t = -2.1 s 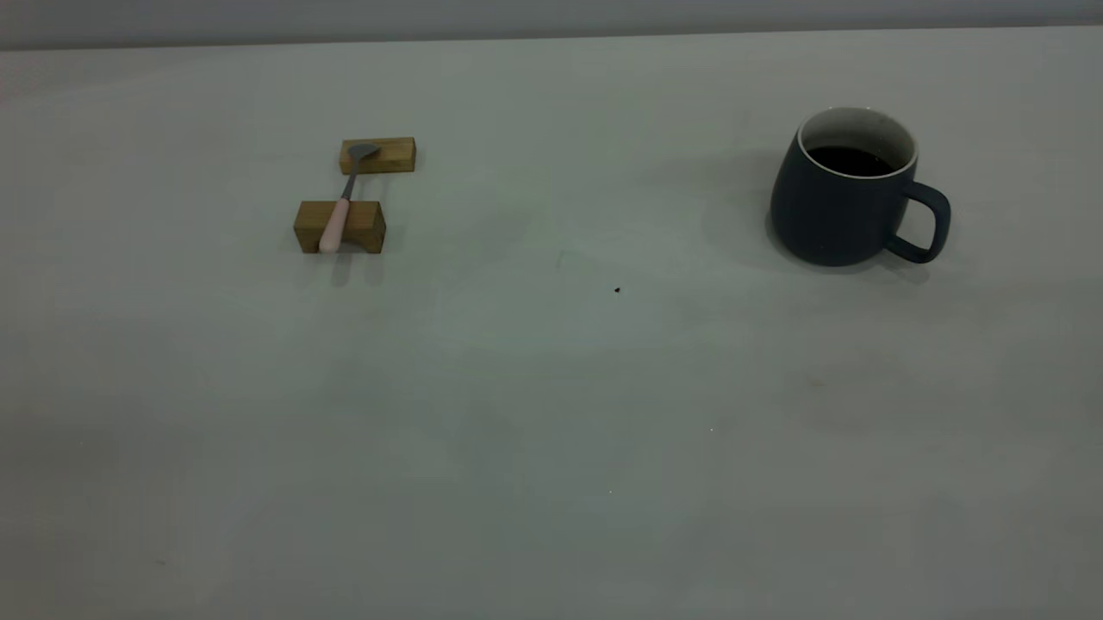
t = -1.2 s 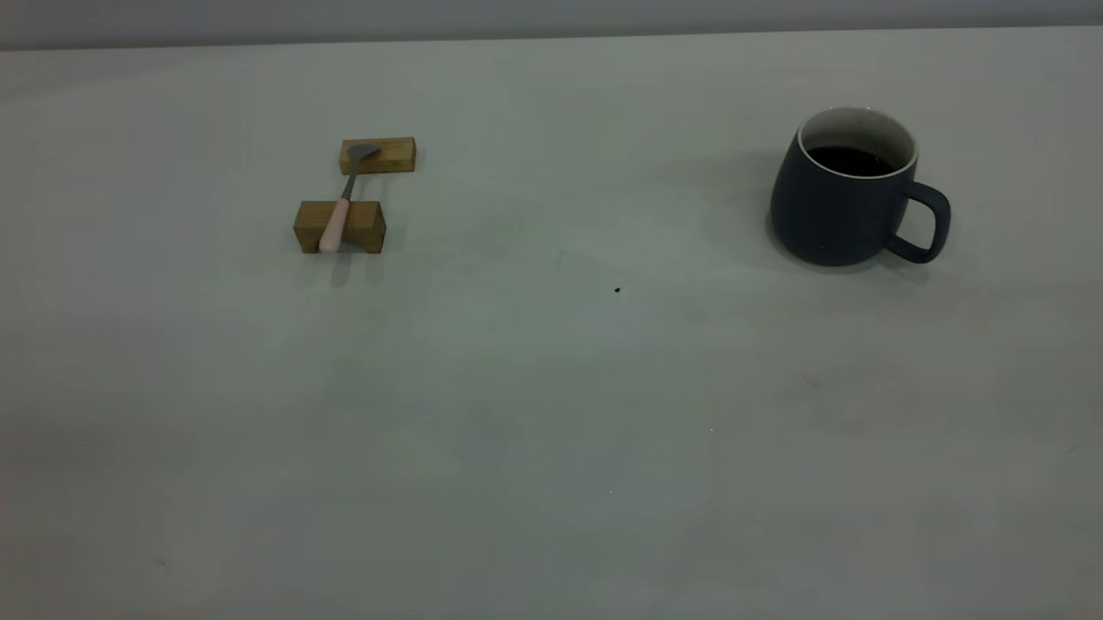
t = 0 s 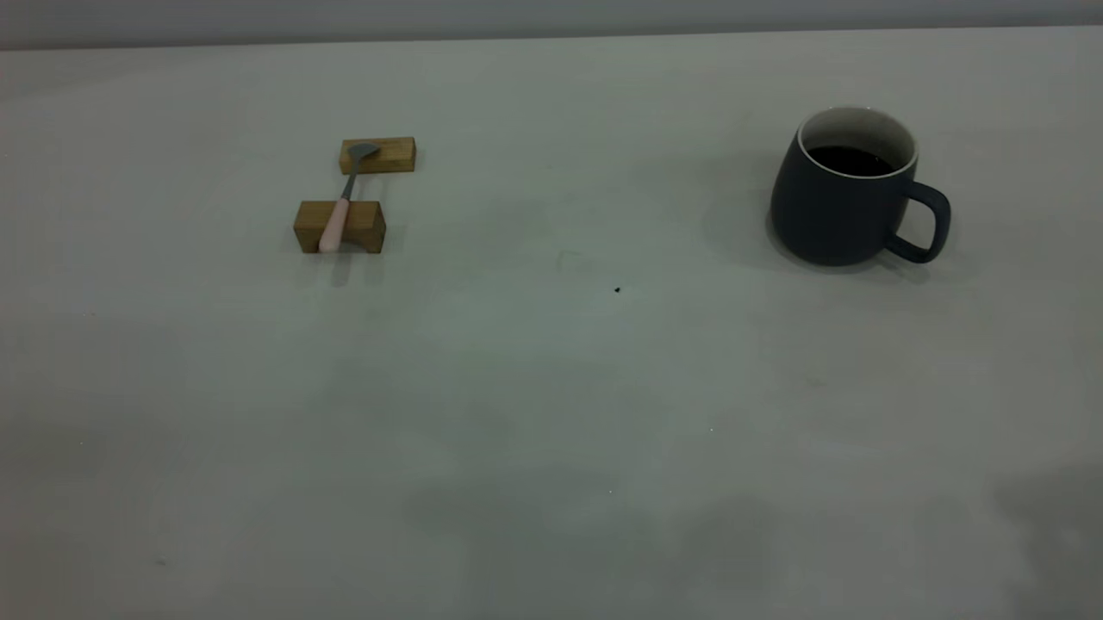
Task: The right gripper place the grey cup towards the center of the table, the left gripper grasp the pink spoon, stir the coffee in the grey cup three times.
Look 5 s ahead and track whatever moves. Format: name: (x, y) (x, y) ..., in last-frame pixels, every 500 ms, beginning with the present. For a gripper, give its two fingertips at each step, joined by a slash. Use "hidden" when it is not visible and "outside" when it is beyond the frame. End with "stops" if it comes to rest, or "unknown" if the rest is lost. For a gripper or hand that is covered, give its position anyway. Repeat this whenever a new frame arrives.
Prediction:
dark grey coffee cup: (853, 188) (853, 188) (853, 188) (853, 188) (853, 188) (847, 188) (805, 196) (729, 208) (662, 208) (627, 205) (627, 205)
robot's right gripper: outside outside (989, 270)/(1047, 216) (939, 233)/(987, 178) (919, 237)/(964, 186) (913, 233)/(936, 210) (873, 235)/(884, 222) (772, 260)/(782, 245) (719, 246)/(729, 231) (680, 241)/(690, 226) (691, 237)/(730, 173)

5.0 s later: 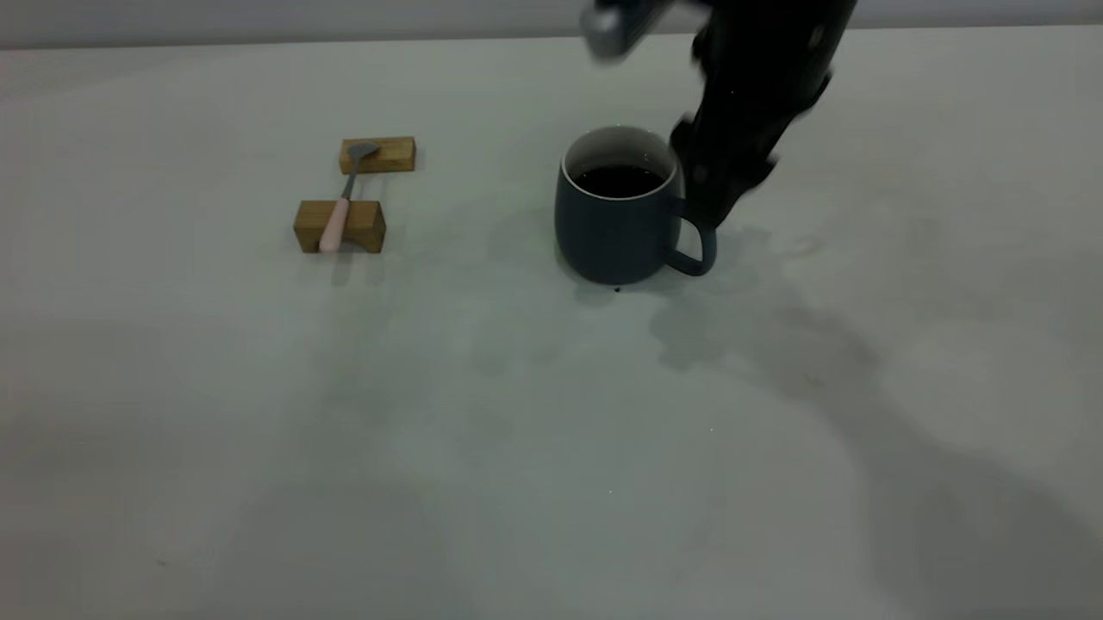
robot's left gripper: outside outside outside outside outside outside outside outside outside outside (160, 152)/(256, 136)
robot's right gripper: (697, 223)/(737, 158) outside outside outside outside outside outside outside outside stops

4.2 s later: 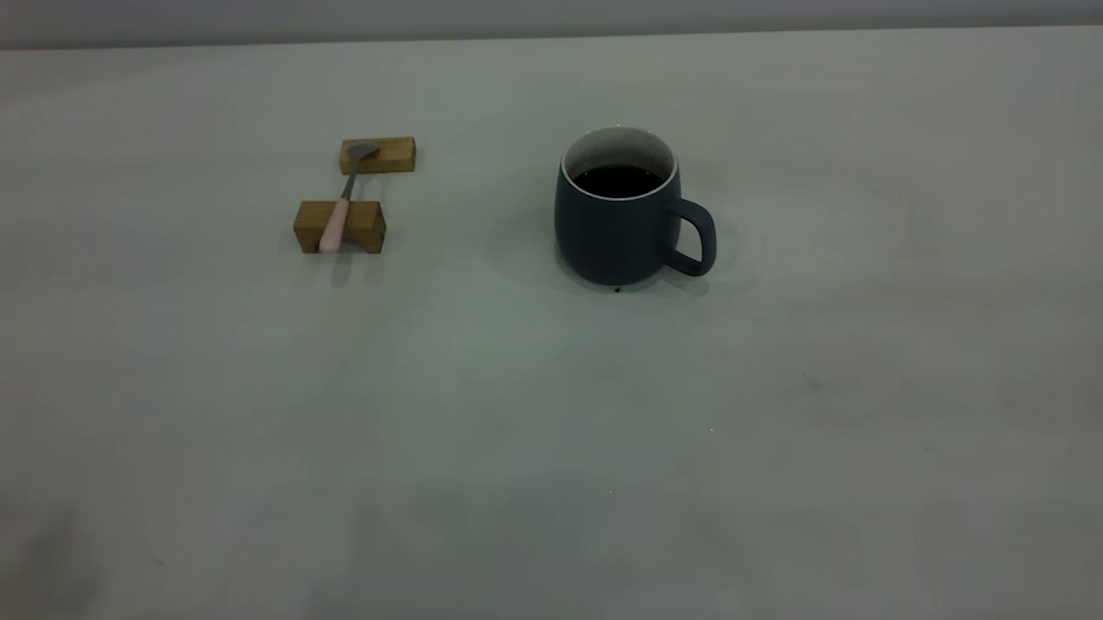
pink-handled spoon: (345, 198) (345, 198) (345, 198) (345, 198) (346, 152) (346, 101) (483, 39) (575, 86) (616, 119) (640, 139) (638, 138)
robot's left gripper: outside (16, 93)/(125, 66) (220, 177)/(308, 172) (288, 265)/(361, 266) (330, 266)/(349, 266) (348, 156)/(370, 148) outside (662, 14)/(667, 1) (673, 104)/(680, 88) (698, 76)/(703, 59) (683, 111)/(685, 100)

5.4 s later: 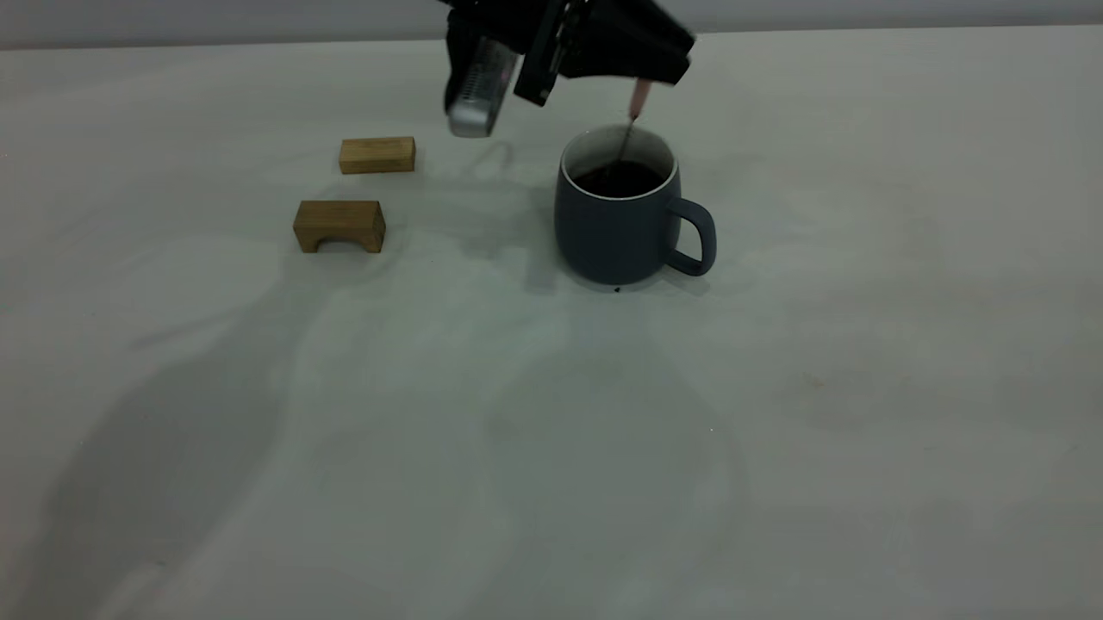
pink-handled spoon: (629, 127) (621, 136) (615, 146) (631, 164) (631, 157) (627, 145) (586, 165) stops
robot's left gripper: (686, 88)/(690, 72) (681, 124)/(683, 114) (676, 104)/(679, 89) (702, 138)/(706, 127) (669, 113)/(673, 101) (659, 107)/(663, 93) (647, 135)/(658, 102) (570, 16)/outside outside outside outside

